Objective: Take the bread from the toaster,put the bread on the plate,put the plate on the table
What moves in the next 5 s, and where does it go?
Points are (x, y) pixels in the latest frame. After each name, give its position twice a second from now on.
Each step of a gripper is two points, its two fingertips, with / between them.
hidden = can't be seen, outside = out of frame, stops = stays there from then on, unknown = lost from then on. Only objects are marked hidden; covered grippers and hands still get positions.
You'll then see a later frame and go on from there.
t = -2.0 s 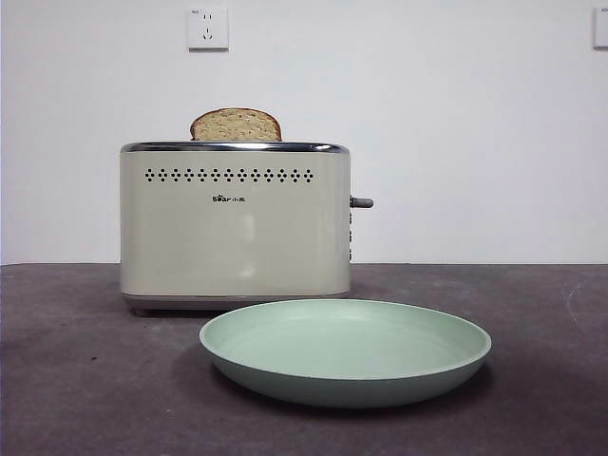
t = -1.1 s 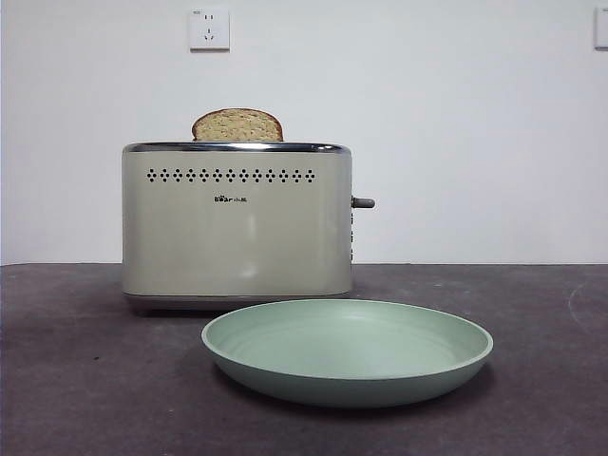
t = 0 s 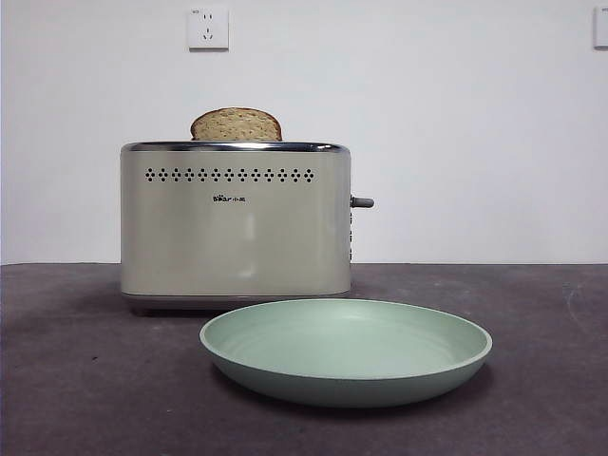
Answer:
slice of bread: (237, 166) (237, 166) (237, 166) (236, 167) (234, 170) (230, 149) (218, 69) (199, 0) hidden (166, 0) hidden
left gripper: outside outside (232, 84)/(255, 79) (235, 111)/(252, 109) (233, 118)/(242, 119) (225, 98)/(230, 99) (213, 36)/(218, 37) outside outside outside outside
right gripper: outside outside outside outside outside outside outside (492, 19)/(533, 68) (464, 152)/(510, 184) (453, 251)/(502, 276) (439, 325)/(487, 337)

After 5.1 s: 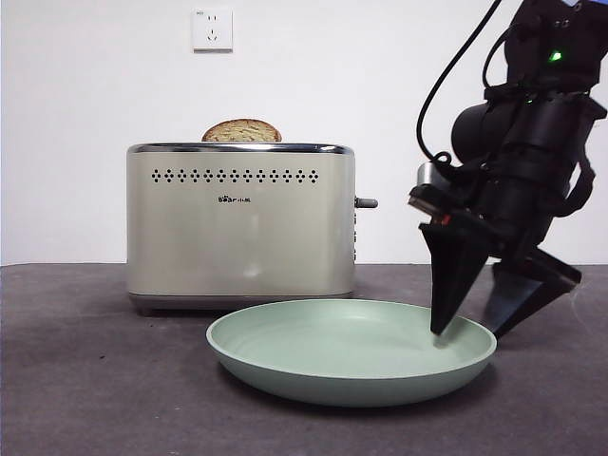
slice of bread: hidden hidden (229, 11) (321, 58) (379, 119) (401, 168) (470, 273) (474, 331) (470, 337) stops
light green plate: (351, 351) (335, 328) (343, 236) (357, 149) (346, 141) (373, 179) (452, 281) (458, 338) (460, 343) stops
left gripper: outside outside outside outside (300, 89)/(327, 53) (287, 84)/(351, 8) outside outside outside outside outside
right gripper: (437, 333)/(485, 344) (433, 313)/(442, 311) (441, 218)/(449, 217) (460, 139)/(468, 138) (454, 130)/(463, 130) (475, 164)/(484, 164) (542, 257)/(549, 258) (545, 327)/(553, 327) (516, 312)/(588, 329) (542, 36)/(606, 34) outside

